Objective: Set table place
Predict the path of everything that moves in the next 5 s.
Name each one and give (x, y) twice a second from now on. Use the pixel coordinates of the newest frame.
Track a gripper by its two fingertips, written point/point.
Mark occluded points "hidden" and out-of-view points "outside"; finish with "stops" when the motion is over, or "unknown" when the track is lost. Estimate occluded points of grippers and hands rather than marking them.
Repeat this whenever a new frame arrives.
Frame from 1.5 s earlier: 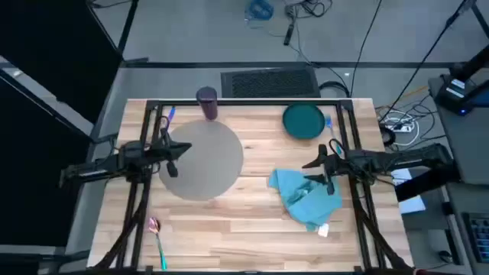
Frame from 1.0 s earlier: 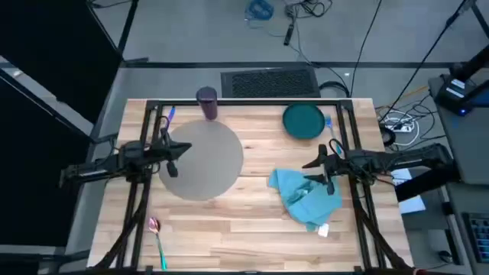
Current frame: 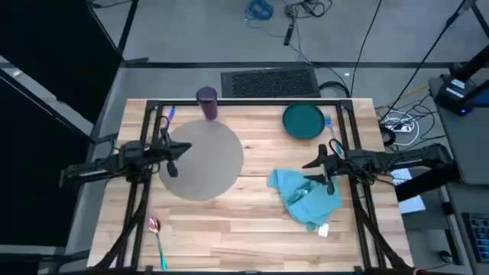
left gripper: (192, 144)/(192, 146) (192, 144)/(192, 146) (192, 144)/(192, 146) (189, 141)/(189, 143) (180, 133)/(180, 135) (173, 122)/(173, 125) (202, 134)/(202, 136) (194, 136)/(194, 137) (190, 136)/(190, 138) stops
right gripper: (302, 167)/(303, 176) (302, 167)/(303, 176) (302, 167)/(303, 176) (303, 165)/(304, 174) (306, 159)/(307, 169) (309, 141)/(309, 151) (280, 131)/(279, 142) (253, 138)/(251, 147) (231, 148)/(229, 158) (227, 157)/(225, 164) (230, 162)/(229, 166)

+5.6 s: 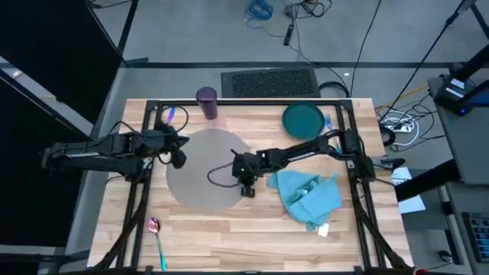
round gray placemat: (209, 169) (224, 194) (234, 205) (244, 215) (243, 212) (242, 210) stops
left gripper: (189, 137)/(189, 140) (190, 138)/(190, 140) (192, 142)/(192, 144) (193, 146)/(193, 147) (194, 146)/(194, 147) (194, 146)/(194, 147) (201, 145)/(201, 147) (217, 141)/(219, 146) (234, 138)/(236, 145) (235, 137)/(237, 144) (236, 135)/(238, 142)
right gripper: (238, 172)/(238, 174) (254, 196)/(254, 199) (264, 208)/(265, 210) (275, 219)/(276, 222) (274, 216)/(276, 221) (272, 213)/(276, 220) (277, 197)/(281, 205) (290, 159)/(293, 169) (303, 122)/(305, 133) (307, 124)/(309, 133) (312, 125)/(313, 132)

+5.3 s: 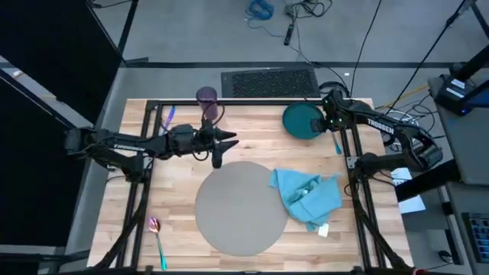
dark teal plate: (303, 121) (300, 124) (297, 127) (294, 131) (284, 139) (261, 181) (246, 212) (243, 220) stops
left gripper: (237, 134)/(239, 141) (237, 135)/(239, 143) (238, 137)/(240, 145) (238, 139)/(240, 147) (238, 139)/(240, 147) (235, 141)/(235, 149) (230, 145)/(231, 152) stops
right gripper: (314, 126)/(316, 132) (310, 127)/(312, 132) (306, 128)/(308, 132) (303, 128)/(304, 131) (299, 134)/(300, 137) (277, 171)/(279, 174) (261, 199)/(263, 202) (256, 207)/(258, 209) (255, 205)/(258, 208) (252, 202)/(259, 208) (261, 186)/(268, 192)

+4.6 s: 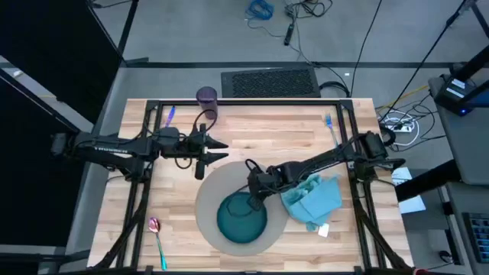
light blue cloth napkin: (307, 197) (307, 197) (307, 197) (307, 197) (307, 197) (307, 197) (307, 197) (306, 195) (304, 193) (302, 191) (290, 184)
left gripper: (228, 147)/(229, 154) (228, 147)/(229, 154) (234, 148)/(234, 157) (234, 148)/(234, 157) (235, 148)/(235, 157) (235, 148)/(235, 157) (235, 148)/(235, 157) (235, 148)/(235, 157) (235, 148)/(235, 157) (235, 148)/(235, 157) (238, 151)/(238, 160)
right gripper: (251, 202)/(259, 208) (264, 182)/(270, 189) (285, 195)/(293, 201) (289, 192)/(296, 197) (292, 184)/(298, 190) (296, 183)/(300, 187) (297, 183)/(298, 185) (295, 180)/(296, 181) (293, 176)/(294, 178) (290, 173)/(292, 174) (292, 157)/(293, 158)

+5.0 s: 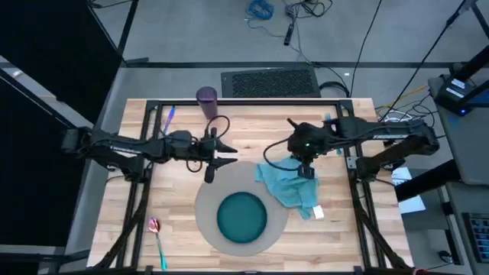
left gripper: (238, 151)/(238, 160) (259, 164)/(258, 172) (269, 170)/(267, 177) (271, 170)/(269, 178) (272, 166)/(271, 174) (273, 160)/(272, 168) (274, 156)/(273, 163) (278, 158)/(278, 162) (283, 159)/(283, 162) (285, 161)/(285, 164) (287, 162)/(287, 165)
right gripper: (292, 157)/(293, 158) (291, 155)/(292, 156) (288, 152)/(288, 154) (291, 149)/(292, 150) (301, 151)/(302, 153) (312, 157)/(313, 159) (322, 160)/(323, 164) stops

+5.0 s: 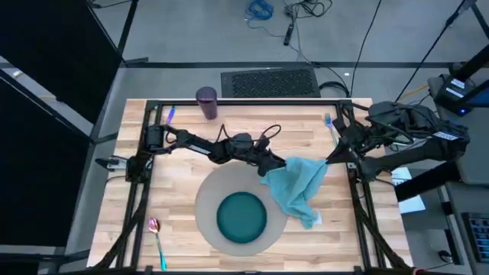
light blue cloth napkin: (294, 187) (294, 186) (294, 186) (293, 180) (289, 152) (272, 114) (263, 102) (256, 118) (254, 137) (257, 145) (261, 149)
left gripper: (287, 162)/(287, 165) (288, 162)/(288, 164) (289, 161)/(289, 164) (288, 157)/(288, 159) (274, 132)/(274, 134) (243, 95)/(243, 97) (230, 83)/(230, 85) (231, 104)/(231, 106) (229, 130)/(229, 132) stops
right gripper: (325, 160)/(325, 163) (325, 159)/(325, 162) (324, 157)/(324, 160) (323, 151)/(323, 154) (317, 126)/(318, 128) (304, 92)/(305, 94) (293, 85)/(293, 88) (284, 117)/(285, 119) (280, 148)/(281, 151) (282, 152)/(283, 157) (282, 156)/(284, 163)

